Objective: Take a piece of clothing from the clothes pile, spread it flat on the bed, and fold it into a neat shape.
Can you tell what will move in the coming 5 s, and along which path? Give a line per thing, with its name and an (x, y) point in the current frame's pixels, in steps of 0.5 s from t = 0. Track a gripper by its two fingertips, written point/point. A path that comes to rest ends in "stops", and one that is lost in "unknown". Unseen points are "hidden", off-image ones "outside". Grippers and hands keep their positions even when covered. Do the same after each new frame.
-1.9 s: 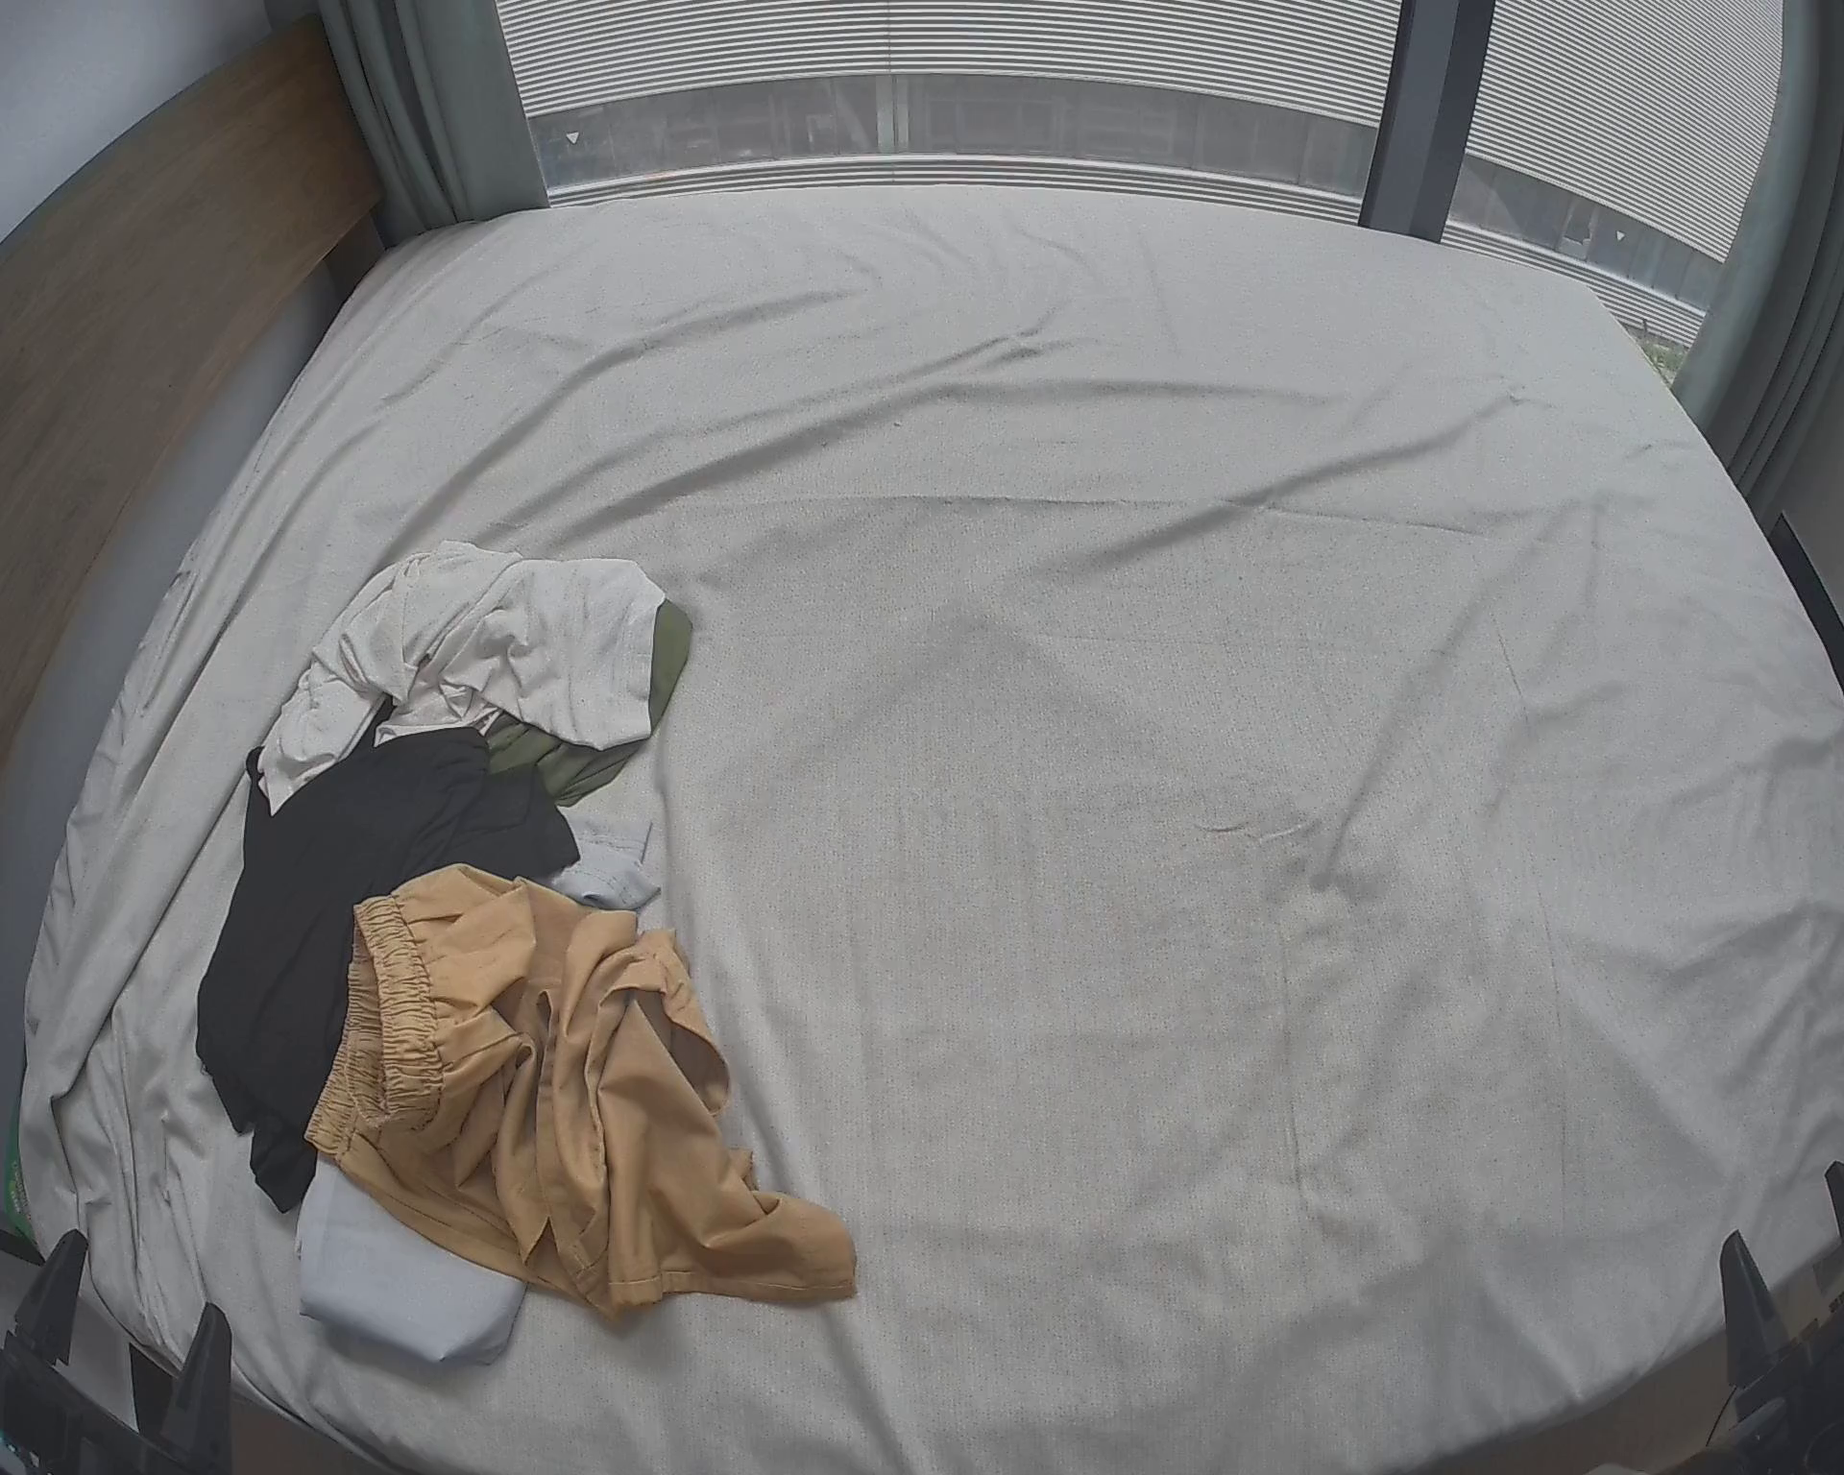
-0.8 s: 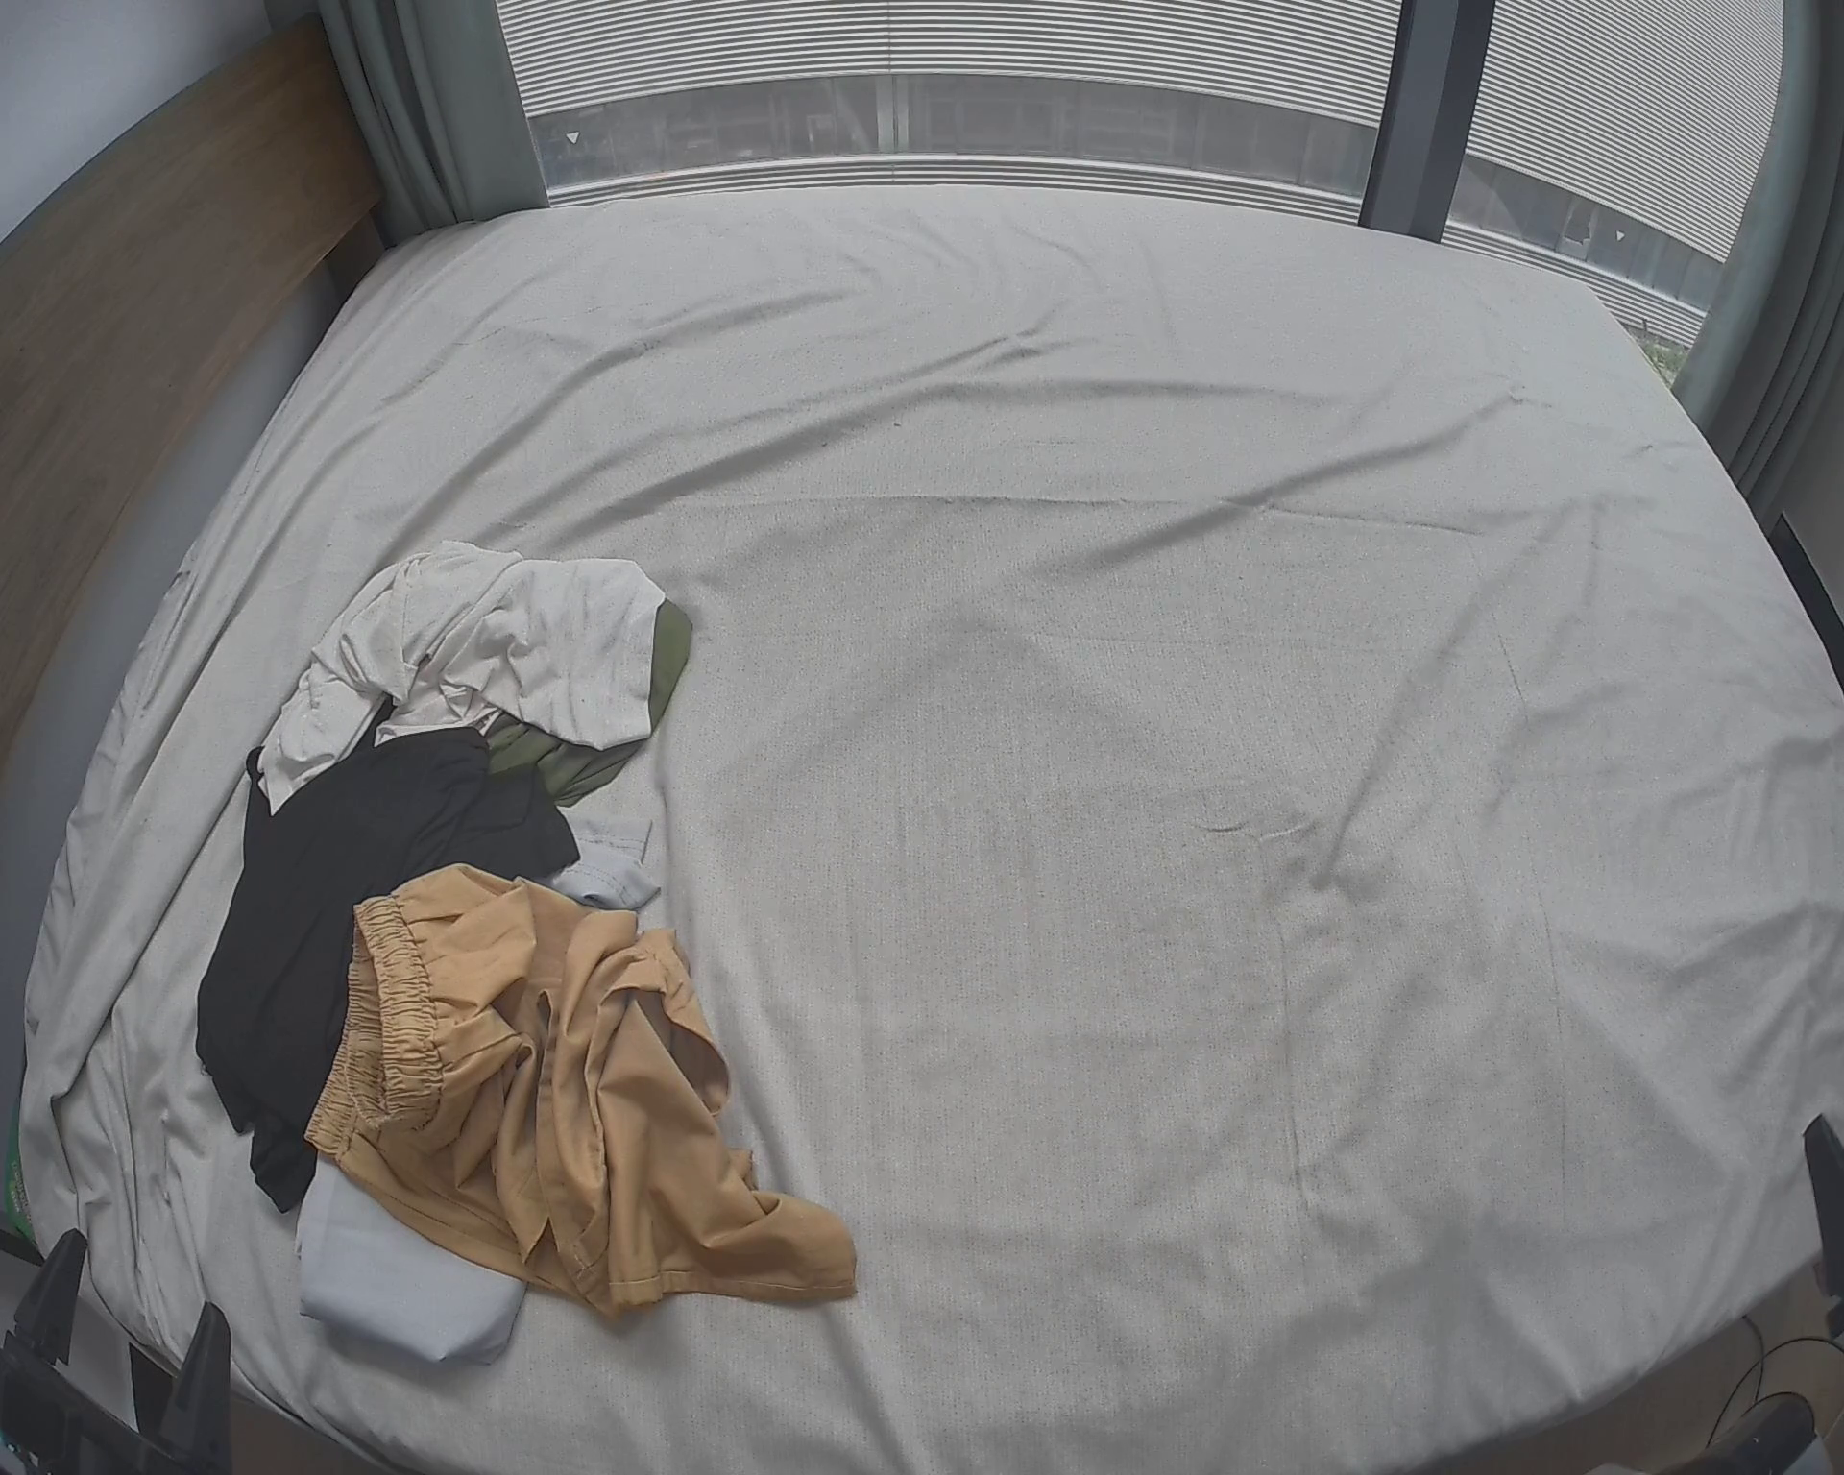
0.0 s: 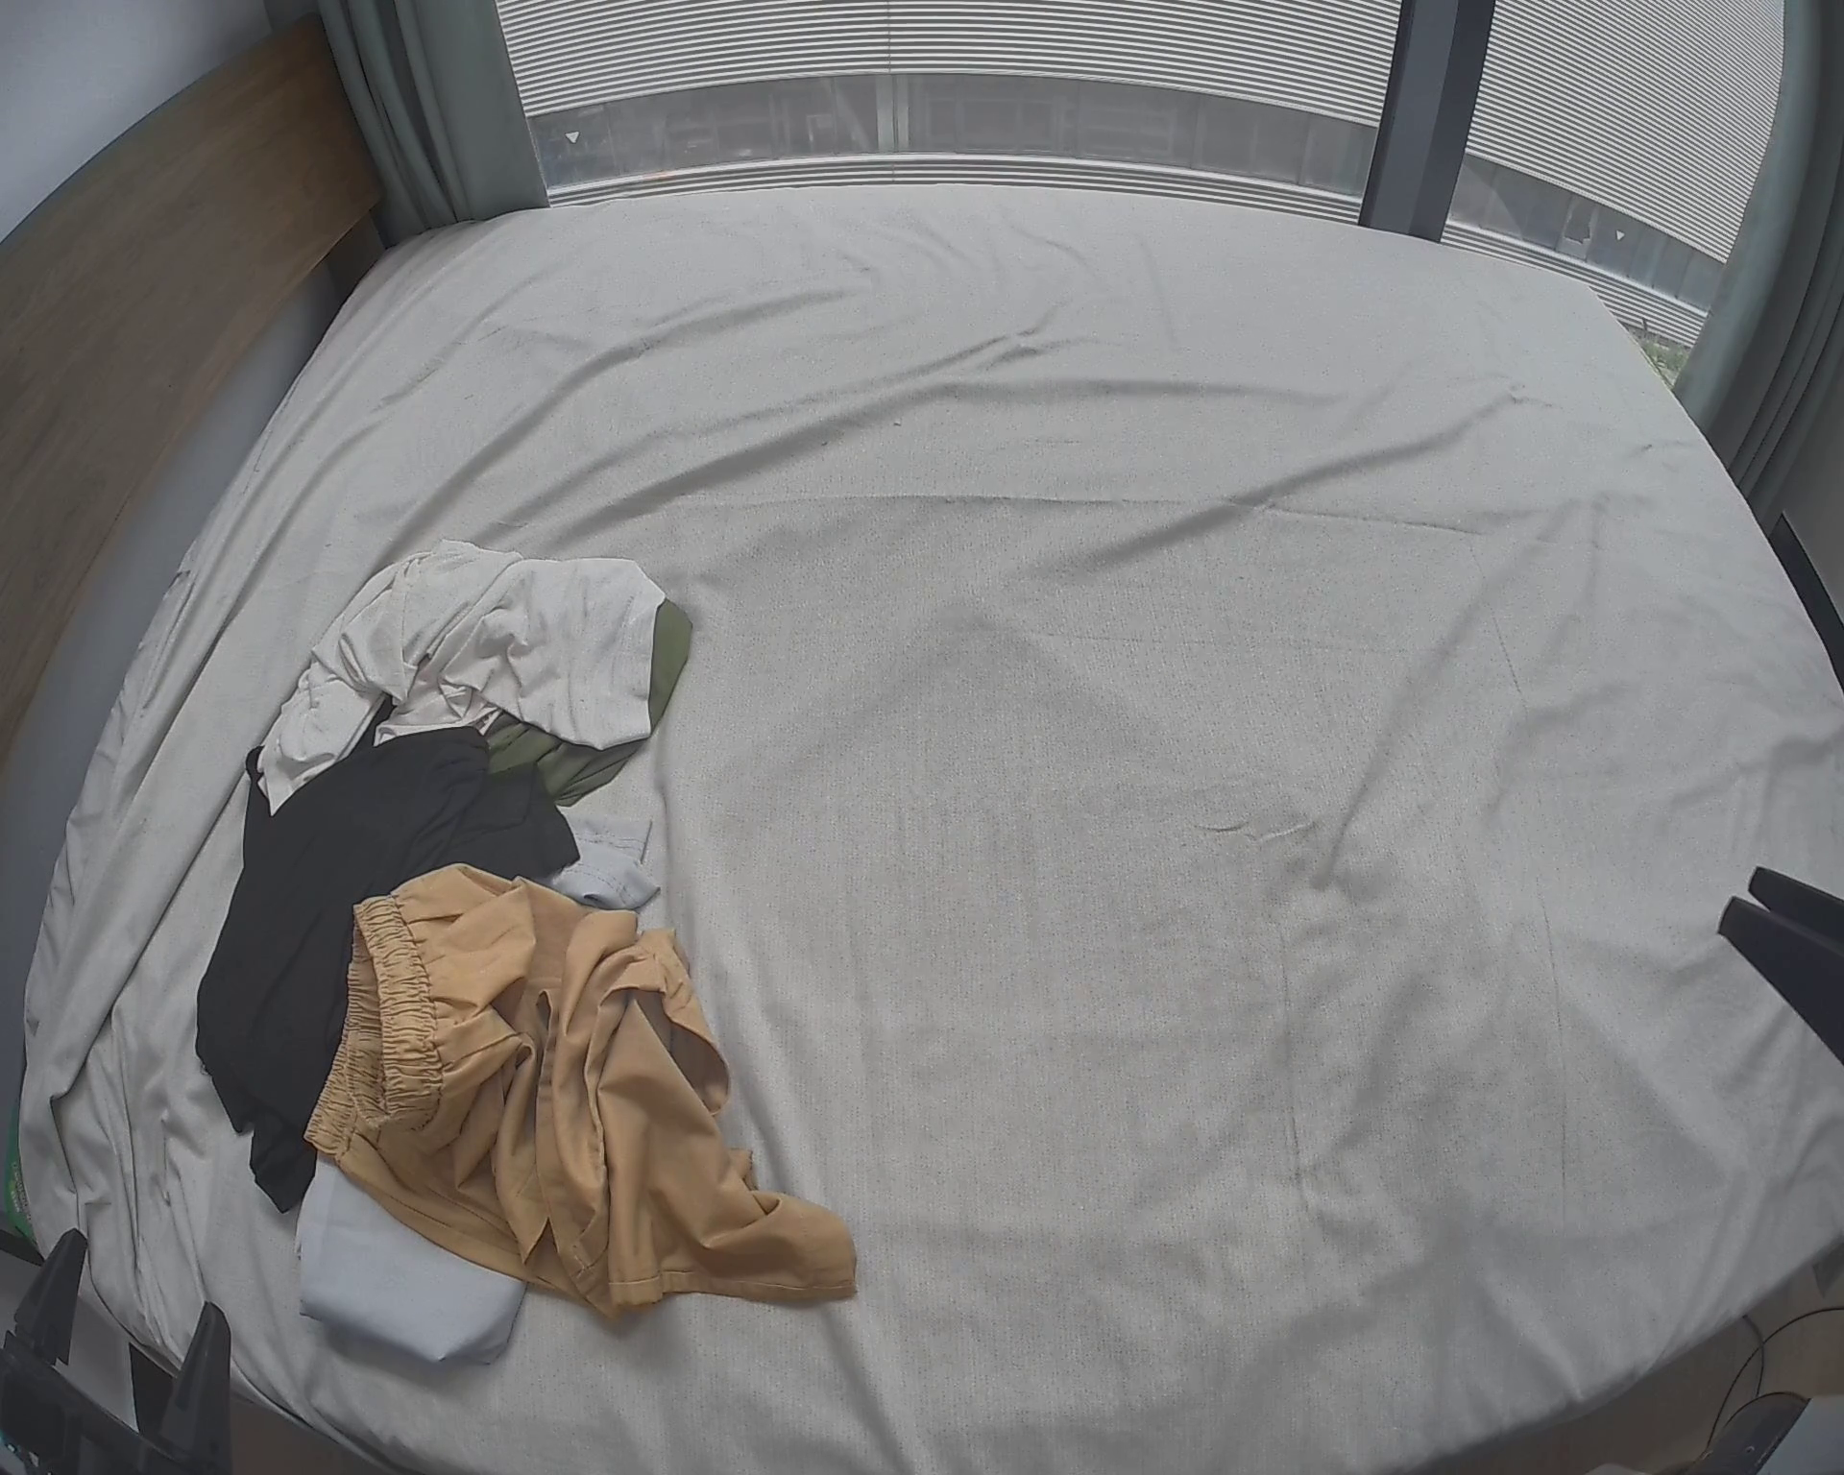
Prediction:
tan drawstring shorts: (547, 1106) (547, 1106) (547, 1106) (547, 1106) (547, 1106) (547, 1106) (547, 1106) (547, 1106) (547, 1106) (571, 1112) (594, 1117)
robot's right gripper: (1727, 885)/(1752, 857) (1487, 914)/(1551, 873) (1220, 997)/(1329, 939) (1034, 1135)/(1161, 1060) (914, 1232)/(1042, 1150) (818, 1290)/(942, 1207) (762, 1317)/(880, 1236) (707, 1303)/(822, 1224) (767, 1279)/(777, 1271) (830, 1280)/(836, 1277) (939, 1256)/(945, 1253)

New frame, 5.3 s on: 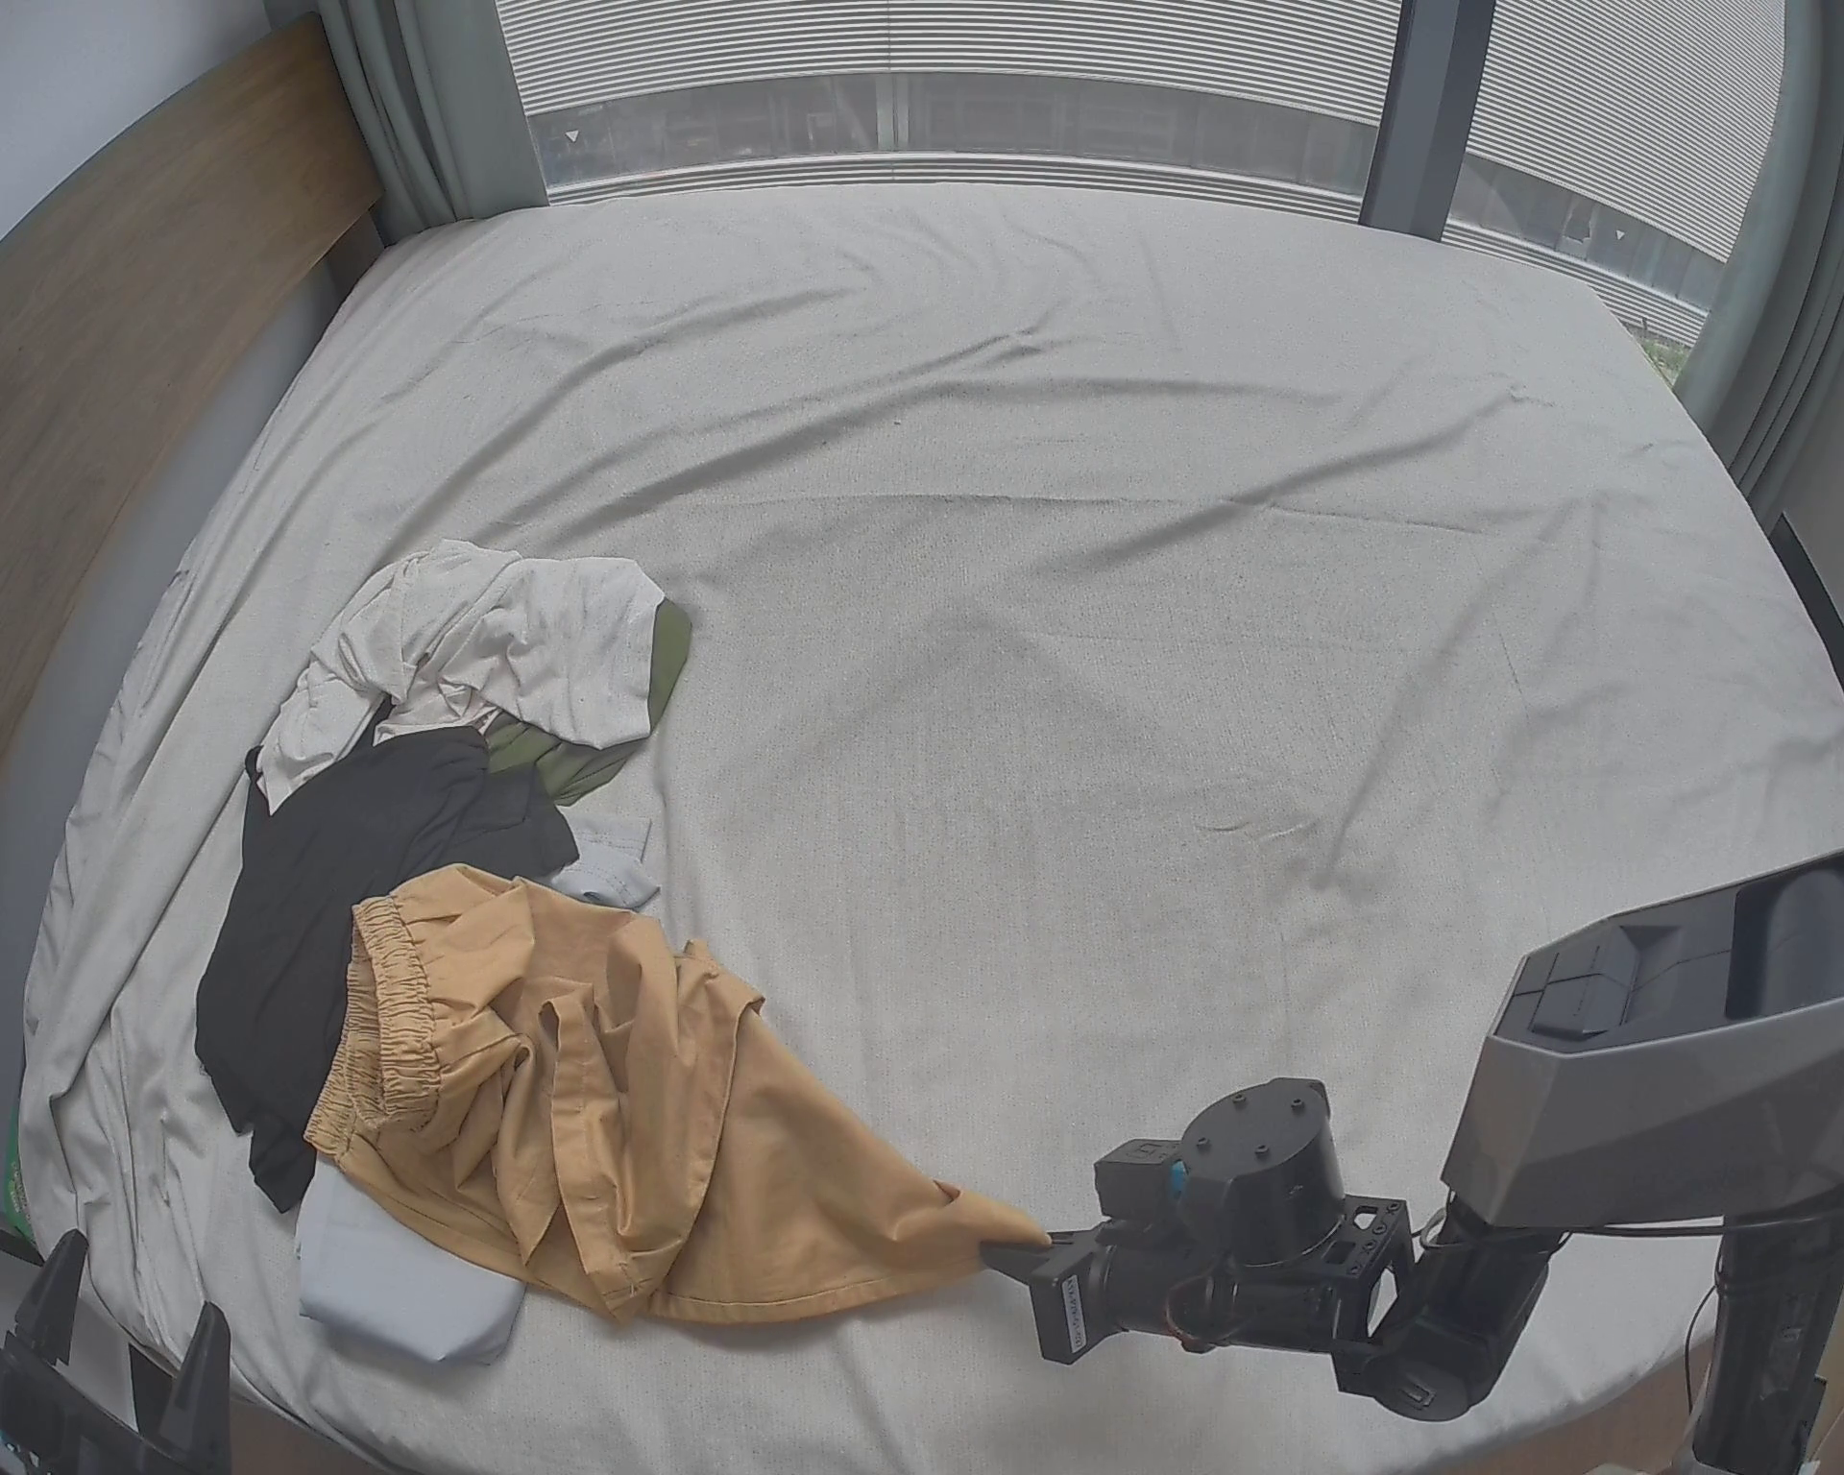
tan drawstring shorts: (608, 1121) (662, 1129) (716, 1137) (775, 1146) (836, 1155) (896, 1164) (954, 1172) (1006, 1187) (1012, 1188) stops
robot's right gripper: (988, 1240)/(993, 1236) (1047, 1236)/(1053, 1232) (1136, 1227)/(1141, 1224) (1232, 1203)/(1237, 1200) (1302, 1183)/(1307, 1181) (1339, 1170)/(1344, 1168) (1393, 1165)/(1398, 1164) (1439, 1192)/(1444, 1191) (1459, 1201)/(1464, 1200) (1417, 1194)/(1513, 1176) (1444, 1069)/(1541, 1033)

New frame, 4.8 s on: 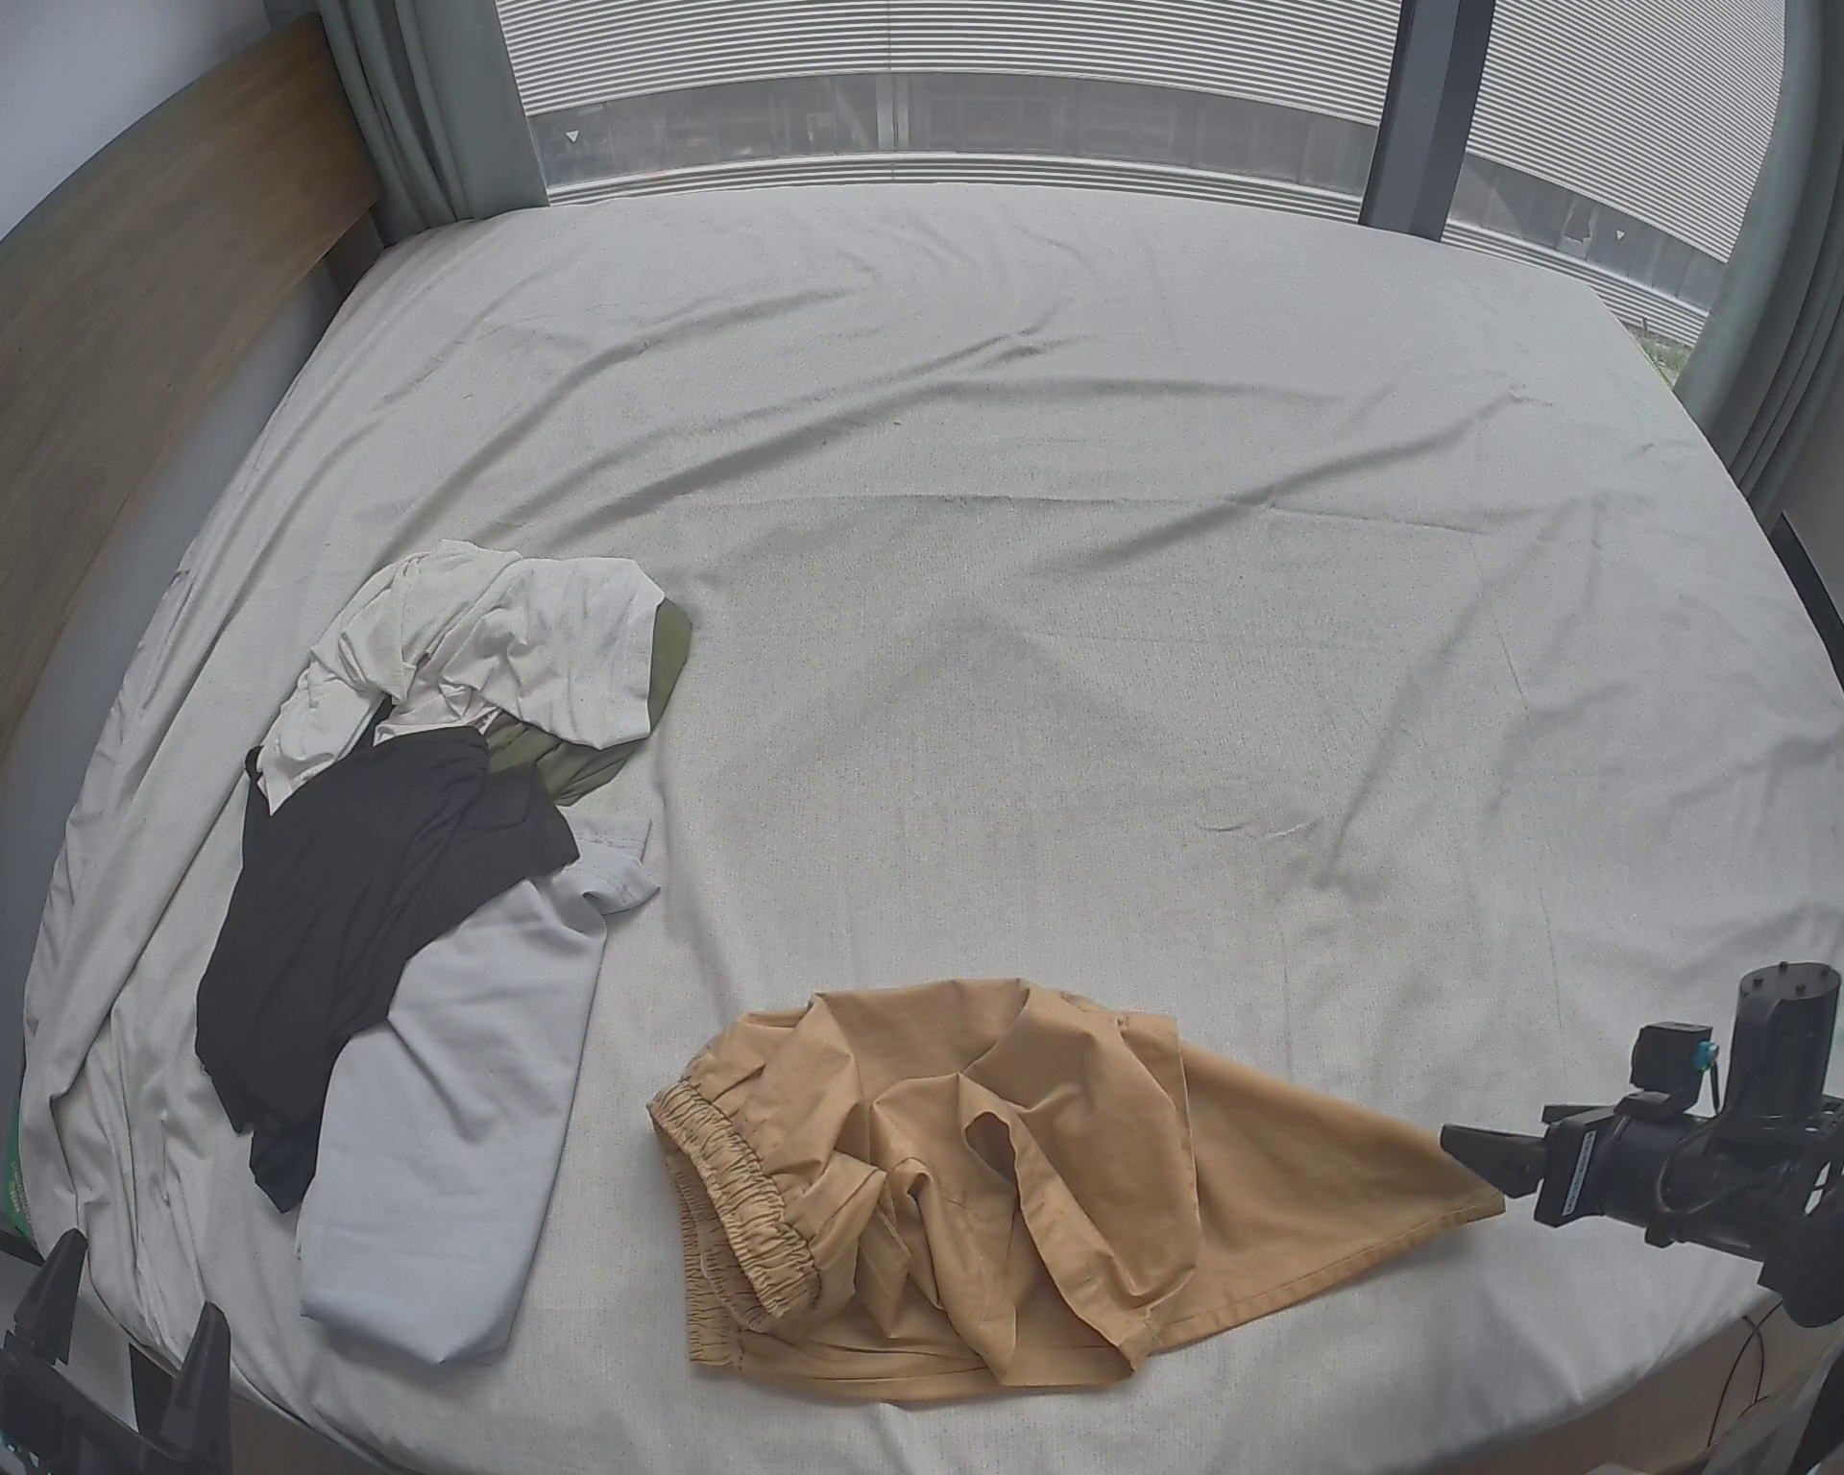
robot's right gripper: (1455, 1114)/(1554, 1092) (1340, 1107)/(1433, 1034) (1113, 1160)/(1226, 1065) (948, 1224)/(1075, 1133) (893, 1253)/(1019, 1170) (879, 1234)/(1004, 1162) (912, 1167)/(1036, 1111) (936, 1136)/(1035, 1099) (987, 1123)/(993, 1121) (1066, 1097)/(1071, 1095) (1126, 1056)/(1130, 1055)

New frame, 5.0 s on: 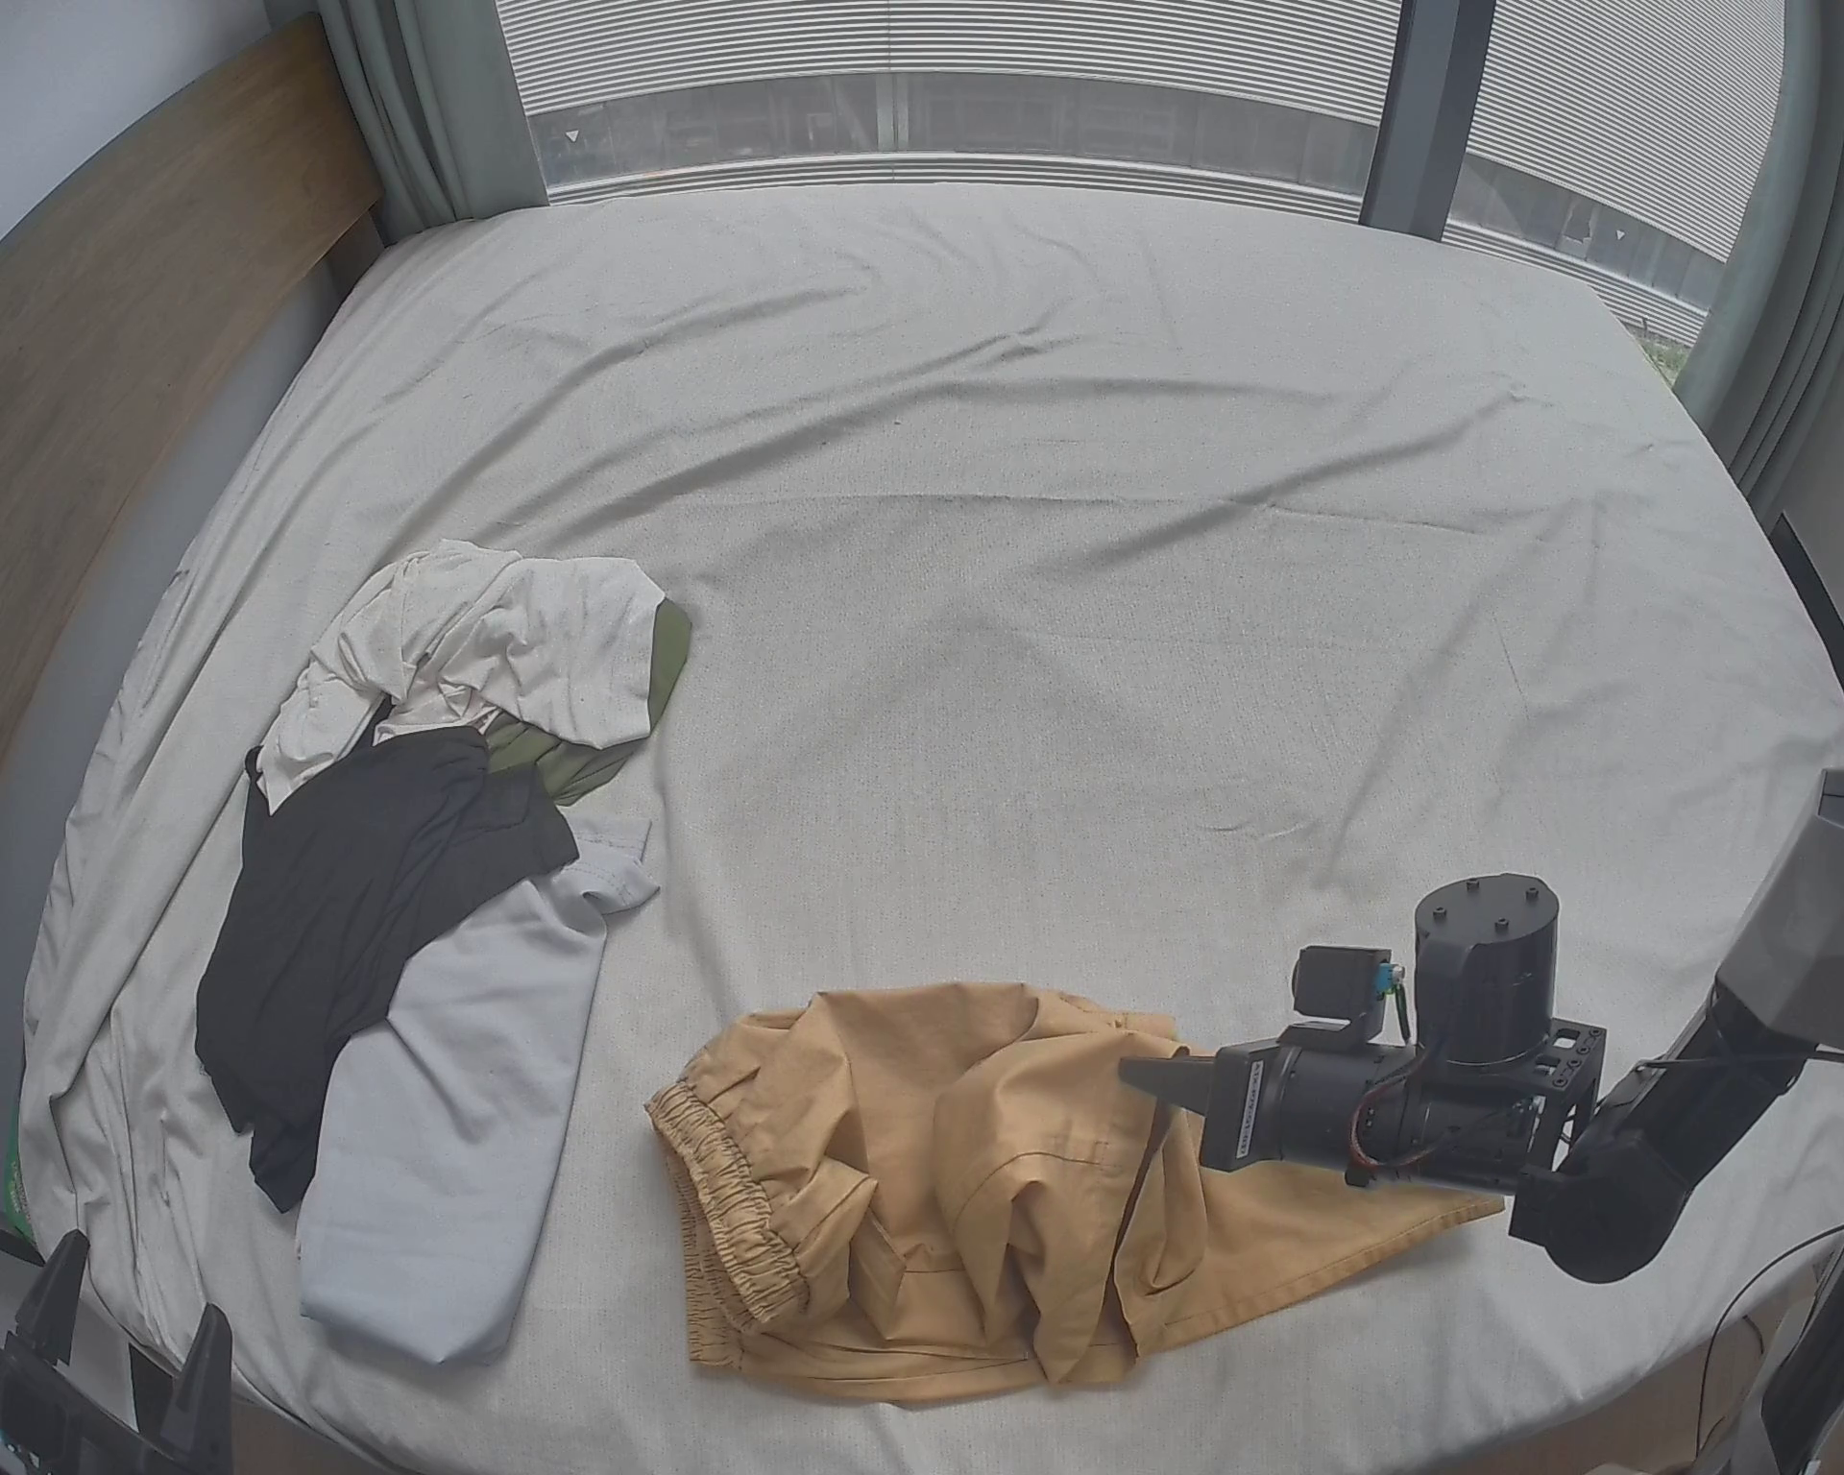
robot's right gripper: (1126, 1056)/(1130, 1055) (1088, 1054)/(1144, 1044) (1009, 1138)/(1115, 1107) (979, 1204)/(1088, 1165) (923, 1216)/(1025, 1185) (885, 1228)/(988, 1187) (855, 1231)/(960, 1184) (869, 1209)/(940, 1180) (917, 1186)/(922, 1185) (1007, 1152)/(1011, 1150) (1132, 1083)/(1135, 1082)

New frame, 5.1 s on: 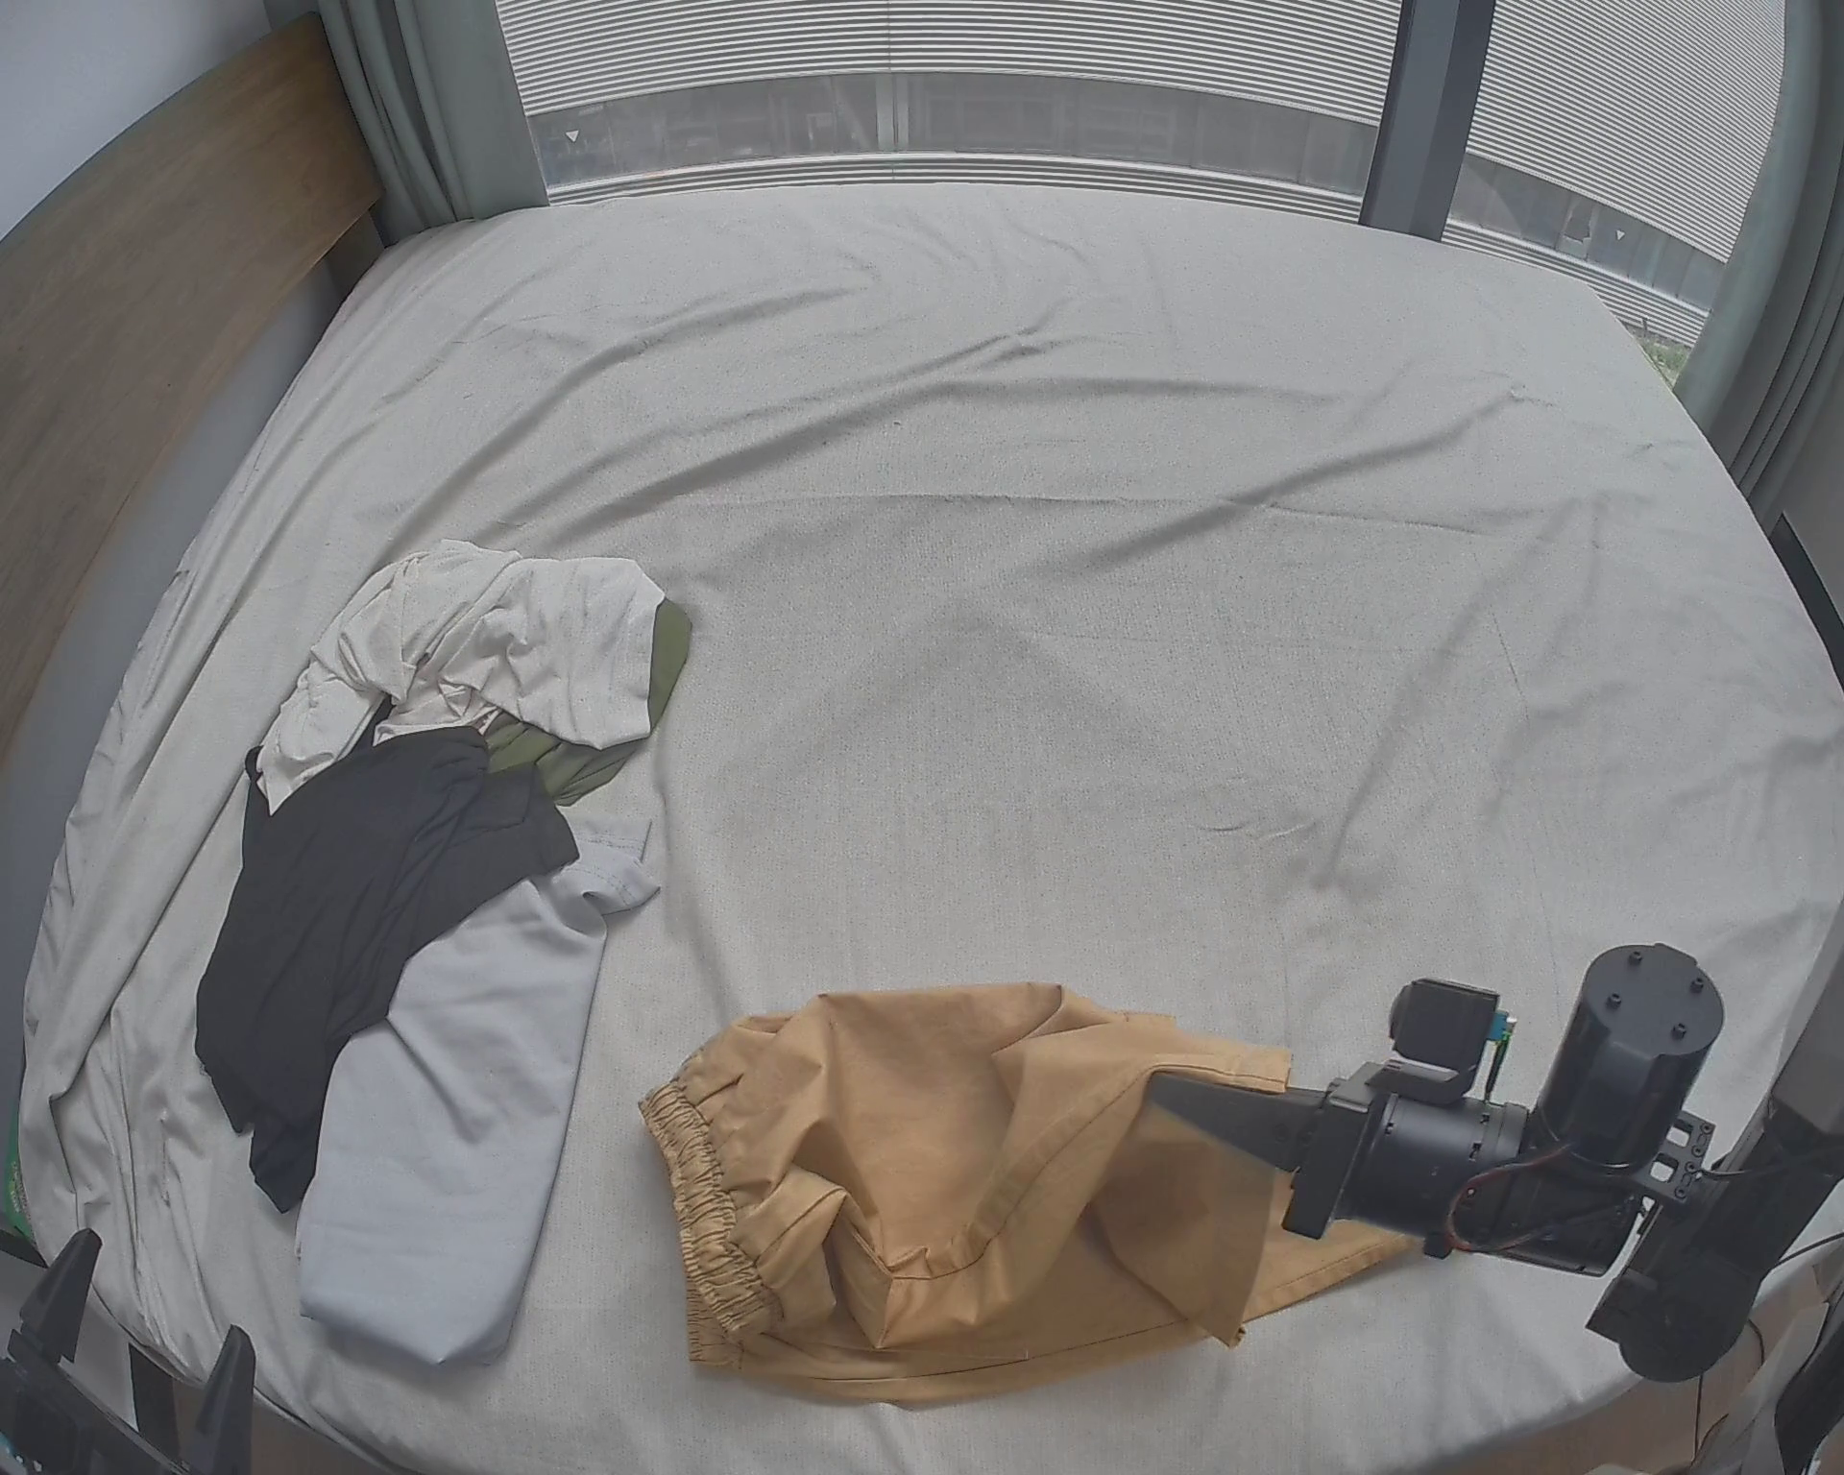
tan drawstring shorts: (1026, 1187) (1030, 1185) (1035, 1182) (1040, 1180) (1046, 1176) (1054, 1171) (1058, 1168) (1061, 1164) (1064, 1163) stops
robot's left gripper: (94, 1232)/(234, 1328) outside/(117, 1251) outside (297, 962)/(302, 1051) (429, 1204)/(490, 1285) (487, 1315)/(556, 1393) (545, 1303)/(635, 1374) (614, 1335)/(713, 1400) (661, 1322)/(762, 1384) (726, 1294)/(828, 1350) (764, 1131)/(868, 1162)
robot's right gripper: (1160, 1075)/(1163, 1073) (1231, 1040)/(1234, 1039) (1285, 1012)/(1287, 1011) (1328, 976)/(1330, 974) (1340, 981)/(1343, 980) (1366, 957)/(1369, 956) (1383, 938)/(1385, 938) (1383, 931)/(1385, 931) (1386, 924)/(1388, 923) stops

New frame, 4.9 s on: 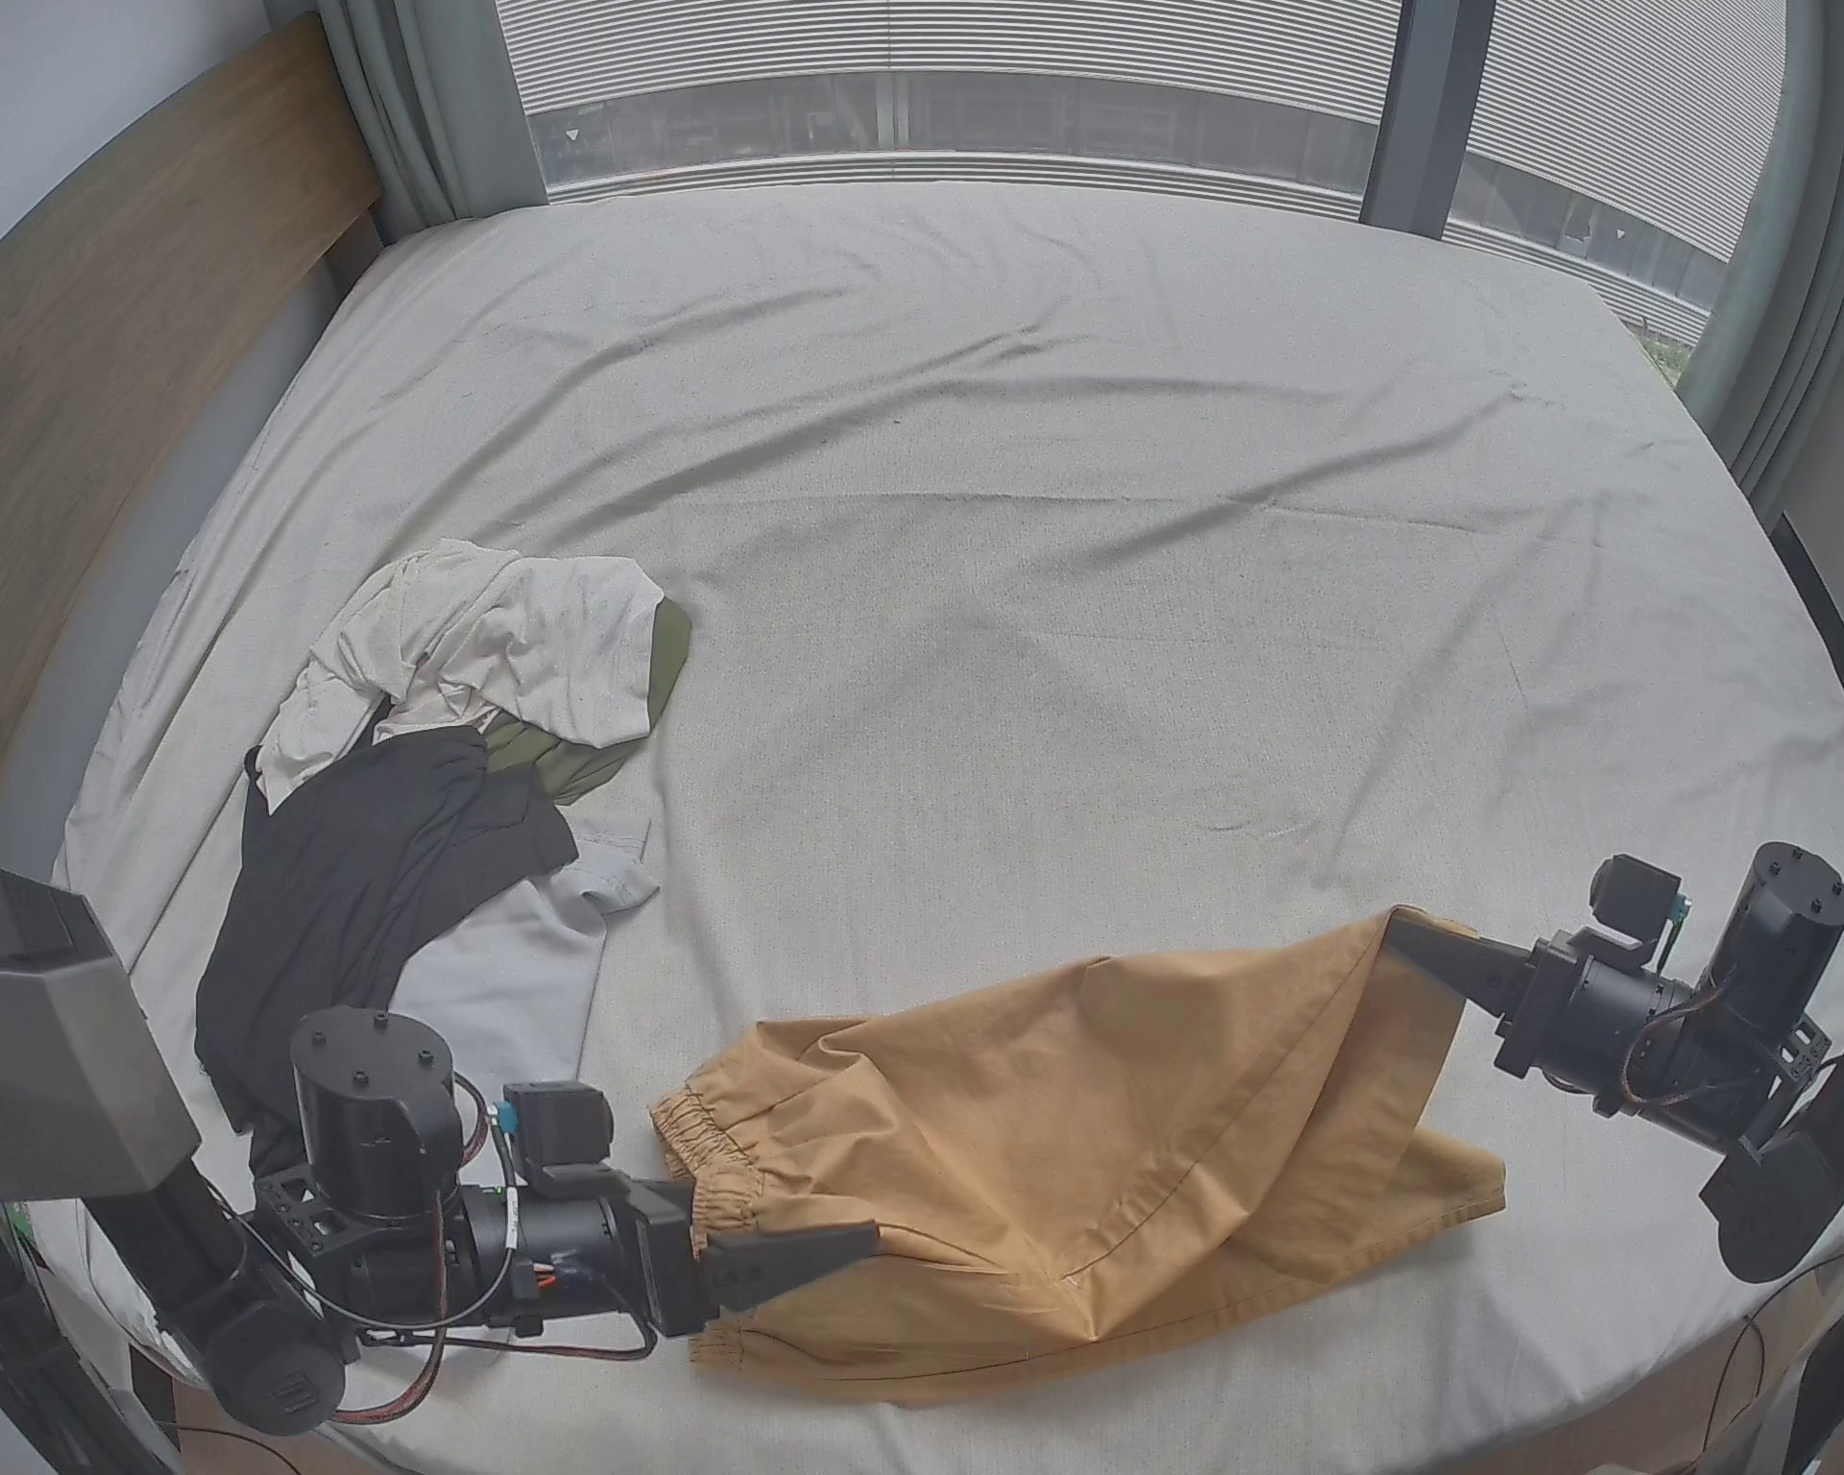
tan drawstring shorts: (1075, 1158) (1077, 1155) (1080, 1153) (1085, 1148) (1086, 1144) (1089, 1137) (1066, 1122) (1055, 1098) (1046, 1052) (1043, 1009) (1057, 996)
robot's left gripper: (765, 1174)/(869, 1216) (777, 1076)/(885, 1088) (782, 1123)/(884, 1134) (834, 1193)/(943, 1223) (855, 1239)/(889, 1250) (862, 1107)/(868, 1109) (801, 912)/(806, 912) (748, 840)/(752, 838) (700, 760)/(704, 758) (688, 716)/(692, 714) (695, 741)/(699, 740)
robot's right gripper: (1391, 916)/(1393, 915) (1396, 895)/(1398, 895) (1395, 892)/(1397, 892) (1395, 873)/(1397, 874) (1396, 870)/(1398, 871) (1403, 861)/(1405, 862) (1410, 851)/(1412, 852) (1421, 831)/(1422, 832) (1476, 773)/(1477, 774) (1506, 758)/(1507, 759) (1534, 734)/(1534, 735)

